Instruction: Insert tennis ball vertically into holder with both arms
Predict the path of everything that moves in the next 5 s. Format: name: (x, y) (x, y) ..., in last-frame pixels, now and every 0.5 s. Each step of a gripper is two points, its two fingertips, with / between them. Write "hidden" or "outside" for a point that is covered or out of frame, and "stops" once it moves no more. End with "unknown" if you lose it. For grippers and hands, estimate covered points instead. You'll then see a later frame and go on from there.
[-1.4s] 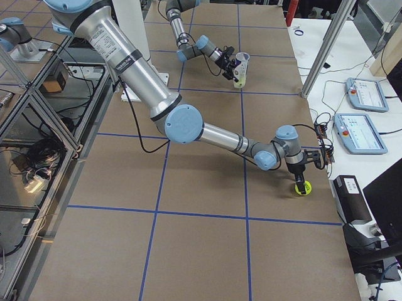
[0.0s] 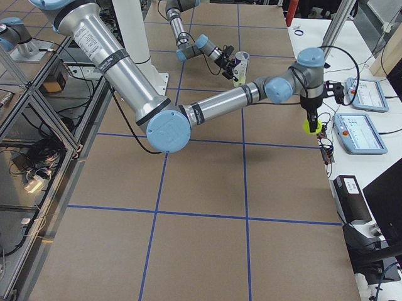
yellow tennis ball: (312, 126) (292, 102) (271, 79) (250, 55) (246, 52) (245, 52) (243, 53) (240, 54) (238, 58) (236, 66) (234, 75)
clear tennis ball can: (241, 70) (239, 71) (238, 72) (236, 73) stops
robot's left gripper: (241, 74)/(237, 81) (241, 74)/(237, 81) (240, 75)/(236, 82) (238, 77)/(233, 84) (234, 80)/(230, 86) stops
robot's right gripper: (311, 121)/(312, 132) (266, 73)/(265, 83) (243, 58)/(243, 68) (245, 49)/(246, 58) (251, 42)/(252, 51) (245, 45)/(246, 54) (242, 49)/(243, 57) (239, 51)/(240, 59) (237, 51)/(238, 60) (236, 52)/(236, 60) (235, 49)/(236, 60)

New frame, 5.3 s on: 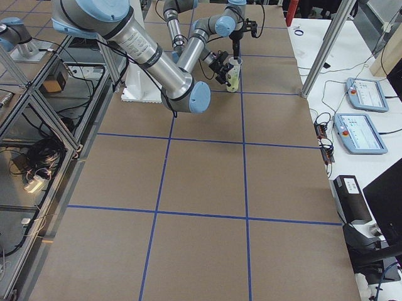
robot's left gripper: (235, 79)/(230, 86) (235, 77)/(229, 86) (234, 76)/(228, 84) (231, 74)/(225, 82) (222, 75)/(215, 82) (224, 61)/(217, 69) (244, 37)/(239, 45) (253, 23)/(250, 32) (255, 19)/(252, 28) (254, 15)/(252, 24) (250, 1)/(248, 8)
robot's right gripper: (235, 48)/(236, 59) (235, 47)/(236, 59) (235, 47)/(236, 58) (234, 46)/(235, 58) (244, 42)/(244, 55) (255, 60)/(256, 75) (260, 102)/(264, 117) (254, 132)/(260, 147) (253, 138)/(259, 154) (254, 141)/(261, 157) (254, 150)/(259, 168)

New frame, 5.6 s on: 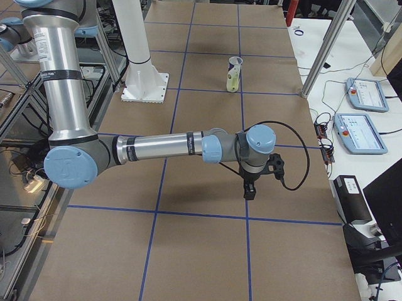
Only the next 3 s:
robot's left gripper: outside/(238, 2) outside/(231, 1) stops
robot's right gripper: (244, 174)/(247, 195) (236, 181)/(237, 203) (234, 184)/(235, 206) stops

